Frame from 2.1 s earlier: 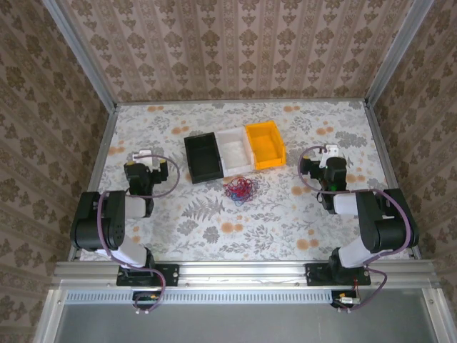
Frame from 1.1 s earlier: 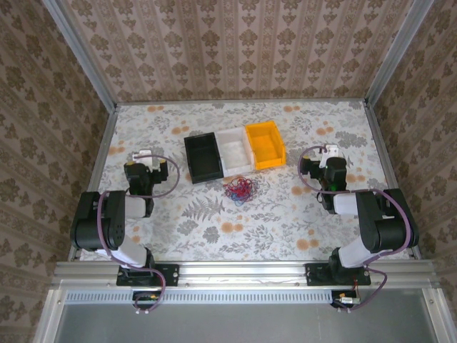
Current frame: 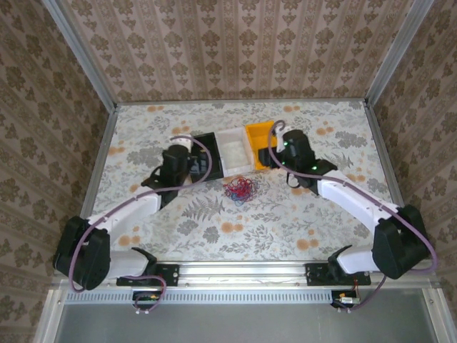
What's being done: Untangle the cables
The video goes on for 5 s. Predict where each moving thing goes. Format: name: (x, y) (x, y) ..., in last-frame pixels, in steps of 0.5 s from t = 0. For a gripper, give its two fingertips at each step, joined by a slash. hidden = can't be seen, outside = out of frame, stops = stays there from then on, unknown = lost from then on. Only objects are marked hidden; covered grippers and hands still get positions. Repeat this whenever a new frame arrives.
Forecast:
red cable: (241, 186) (241, 186) (241, 186) (241, 186) (241, 185) (244, 182) (247, 179) (256, 177) (266, 176) (268, 175) (271, 172)
red cable: (238, 188) (238, 188) (238, 188) (238, 188) (238, 188) (240, 185) (243, 182) (252, 180) (263, 179) stops
red cable: (241, 190) (241, 190) (241, 190) (241, 190) (241, 190) (242, 187) (244, 185) (254, 183) (267, 182) stops
red cable: (244, 186) (244, 186) (244, 186) (244, 186) (245, 186) (247, 183) (248, 181) (256, 179) (269, 178) stops
blue cable: (240, 194) (240, 194) (240, 194) (240, 194) (240, 194) (240, 191) (241, 188) (248, 185) (259, 184) stops
purple cable: (244, 191) (244, 191) (244, 191) (244, 191) (244, 191) (245, 189) (246, 187) (255, 184) (267, 183) stops
robot's left gripper: (176, 150)/(202, 152) (184, 182)/(204, 176) (175, 189)/(195, 180) (180, 187)/(200, 179) (210, 178)/(231, 183) (227, 180)/(245, 189) (233, 179)/(233, 179) (214, 177)/(215, 177) (237, 173)/(254, 180) (255, 176)/(270, 184) (259, 176)/(259, 176)
robot's right gripper: (262, 151)/(276, 148) (242, 178)/(251, 176) (231, 185)/(239, 183) (232, 184)/(234, 184) (236, 177)/(237, 176) (243, 172)/(243, 173) (248, 170)/(248, 170) (270, 162)/(270, 163) (274, 165)/(274, 166) (273, 163)/(273, 164) (278, 161)/(278, 162)

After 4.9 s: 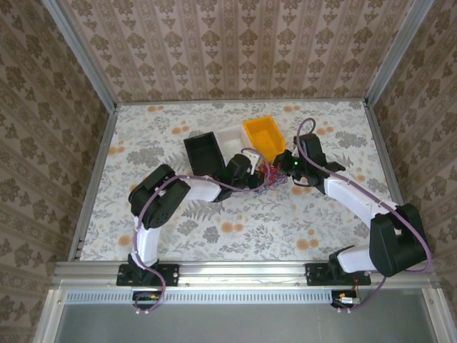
red cable: (271, 172) (270, 173) (308, 169) (321, 146) (292, 124) (276, 125) (271, 133) (270, 139) (269, 144) stops
red cable: (269, 175) (246, 182) (228, 184) (219, 183) (215, 179) (218, 177) (221, 178) (222, 178) (223, 178) stops
red cable: (272, 178) (246, 187) (228, 191) (219, 190) (216, 186) (220, 185) (223, 185) (224, 186) (225, 186) (227, 187) (229, 189)
red cable: (272, 173) (249, 180) (234, 182) (226, 181) (224, 178) (227, 177) (230, 177) (231, 177) (232, 177) stops
blue cable: (264, 182) (243, 190) (224, 194) (214, 193) (210, 190) (214, 189) (217, 189) (218, 189) (219, 190) (222, 190) (225, 191)
purple cable: (273, 180) (250, 189) (232, 192) (222, 191) (219, 187) (223, 185) (226, 185) (227, 186) (228, 186) (231, 187) (233, 189)
robot's left gripper: (263, 176)/(263, 176) (235, 178)/(235, 178) (208, 193)/(208, 193) (201, 192)/(201, 192) (194, 185)/(195, 185) (205, 183)/(205, 183) (207, 184)/(207, 184) (208, 182)/(209, 182) (208, 183)/(209, 183) (211, 183)/(212, 183) (210, 183)/(219, 183)
robot's right gripper: (275, 162)/(275, 163) (302, 159)/(303, 160) (342, 159)/(342, 159) (353, 135)/(353, 135) (311, 101)/(311, 101) (288, 105)/(288, 105) (274, 122)/(275, 122) (266, 138)/(266, 138) (262, 137)/(269, 138) (267, 125)/(281, 127) (236, 173)/(246, 171)

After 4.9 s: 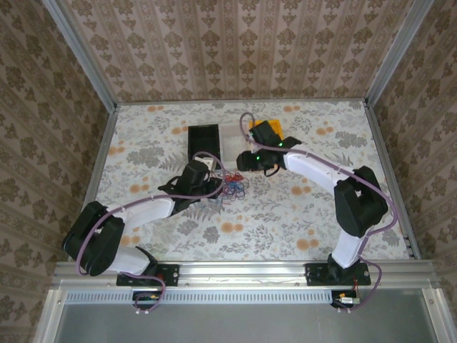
black bin: (204, 147) (204, 147) (204, 147) (204, 147) (204, 147) (204, 147) (204, 147) (206, 146) (211, 145) (215, 143) (217, 142)
white bin: (235, 145) (235, 145) (235, 145) (235, 145) (235, 145) (235, 145) (235, 145) (237, 144) (241, 142) (246, 140) (248, 139)
yellow bin: (267, 142) (267, 142) (267, 142) (267, 142) (267, 142) (267, 142) (267, 142) (269, 141) (274, 139) (278, 137) (279, 136)
red cable: (270, 145) (270, 145) (270, 145) (270, 145) (270, 145) (270, 145) (270, 145) (272, 144) (276, 142) (281, 140) (282, 140)
red cable: (228, 180) (217, 184) (217, 186) (217, 186) (218, 186) (217, 185) (217, 184) (218, 182) (221, 176) (224, 171) (228, 165)
blue cable: (226, 190) (218, 197) (218, 197) (218, 197) (217, 197) (217, 197) (217, 196) (218, 195) (220, 193) (222, 191) (225, 184)
robot's left gripper: (214, 183)/(220, 183) (182, 178)/(191, 176) (164, 189)/(173, 184) (164, 193)/(173, 188) (169, 193)/(181, 188) (172, 193)/(184, 188) (172, 193)/(185, 188) (172, 194)/(185, 189) (172, 192)/(185, 188) (175, 192)/(189, 189) (207, 182)/(223, 185)
robot's right gripper: (241, 165)/(252, 164) (222, 175)/(231, 174) (202, 184)/(210, 181) (204, 190)/(211, 188) (206, 185)/(206, 185) (206, 184)/(211, 184) (202, 182)/(207, 182) (201, 178)/(208, 179) (204, 174)/(207, 175) (215, 172)/(216, 172) (222, 167)/(222, 167)

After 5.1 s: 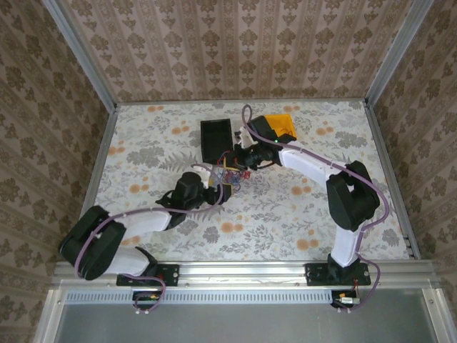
red cable: (229, 164) (234, 154) (267, 148) (265, 155) (265, 175) (262, 193) (271, 189) (282, 179) (293, 169) (290, 172) (283, 179)
red cable: (228, 181) (231, 176) (237, 180) (247, 177) (248, 180) (253, 187) (261, 188) (273, 181) (286, 173) (285, 178) (281, 186)
red cable: (243, 174) (243, 171) (269, 171) (278, 169) (271, 175) (265, 184) (266, 184) (258, 190) (248, 198) stops
blue cable: (226, 183) (228, 180) (243, 167) (252, 171) (251, 175) (249, 182) (253, 186) (251, 186) (247, 186) (242, 187) (238, 188)
purple cable: (233, 181) (235, 176) (256, 172) (265, 174) (255, 182) (252, 185) (254, 187) (247, 191) (237, 195) stops
robot's left gripper: (212, 181)/(229, 186) (236, 166)/(237, 167) (217, 185)/(217, 185) (224, 175)/(236, 179) (228, 156)/(239, 161) (249, 168)/(262, 174) (263, 177)/(263, 177) (245, 186)/(246, 186) (233, 193)/(233, 193) (234, 167)/(244, 173) (256, 164)/(263, 172)
robot's right gripper: (225, 166)/(225, 167) (234, 160)/(234, 161) (263, 148)/(263, 148) (259, 155)/(259, 155) (261, 186)/(262, 186) (260, 204)/(261, 204) (266, 200)/(266, 200) (289, 164)/(289, 164) (292, 160)/(292, 161) (278, 177)/(278, 177) (269, 186)/(270, 186)

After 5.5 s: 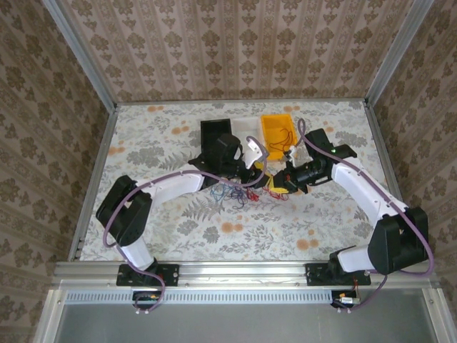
red cable: (276, 186) (276, 182) (278, 166) (275, 135) stops
red cable: (277, 194) (279, 197) (277, 196) (277, 196) (277, 196) (278, 196) (281, 197) (288, 193) (312, 170) (318, 159) (304, 162)
blue cable: (233, 189) (235, 188) (243, 187) (243, 186) (243, 186) (242, 187) (241, 188) (239, 189) (233, 189) (219, 195) (216, 196)
purple cable: (237, 195) (236, 195) (236, 196) (236, 195) (236, 195) (235, 196) (235, 199) (234, 201) (230, 200) (222, 199) (222, 199)
robot's left gripper: (266, 171)/(270, 179) (266, 178)/(269, 182) (245, 178)/(250, 180) (225, 165)/(232, 166) (217, 168)/(225, 169) (231, 171)/(241, 175) (240, 172)/(249, 176) (242, 183)/(242, 183) (227, 182)/(227, 182) (199, 186)/(208, 187) (233, 155)/(252, 165)
robot's right gripper: (270, 189)/(270, 189) (272, 188)/(272, 188) (281, 165)/(281, 165) (272, 127)/(273, 127) (278, 127)/(286, 135) (278, 182)/(290, 186) (279, 198)/(291, 201) (288, 198)/(289, 198) (319, 174)/(319, 174) (323, 161)/(323, 161) (288, 174)/(289, 174)

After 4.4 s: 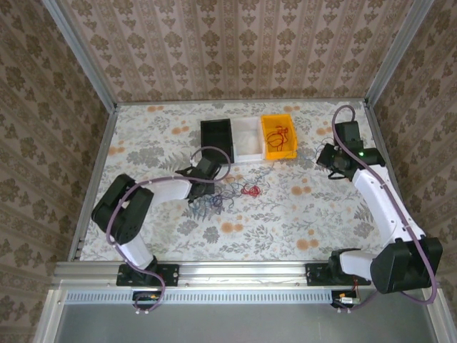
red cable: (321, 158) (307, 161) (294, 165) (284, 164) (291, 146) (299, 128) (285, 121) (277, 129) stops
red cable: (251, 191) (250, 191) (249, 191) (248, 191) (248, 191) (248, 191) (248, 191) (248, 191) (252, 188) (258, 185) (262, 183)
blue cable: (219, 194) (217, 196) (215, 197) (213, 198) stops
robot's left gripper: (202, 185)/(202, 185) (227, 156)/(246, 166) (247, 158)/(264, 166) (260, 163)/(261, 163) (203, 167)/(204, 167) (202, 178)/(202, 178) (204, 176)/(204, 176) (203, 176)/(203, 176) (203, 177)/(204, 177) (206, 183)/(206, 183) (204, 183)/(204, 183)
robot's right gripper: (328, 160)/(329, 160) (291, 172)/(291, 172) (287, 175)/(287, 175) (286, 172)/(286, 172) (316, 173)/(316, 173) (306, 132)/(306, 132) (279, 117)/(284, 119) (279, 127)/(291, 131) (252, 186)/(267, 186) (253, 191)/(257, 191) (275, 169)/(276, 169)

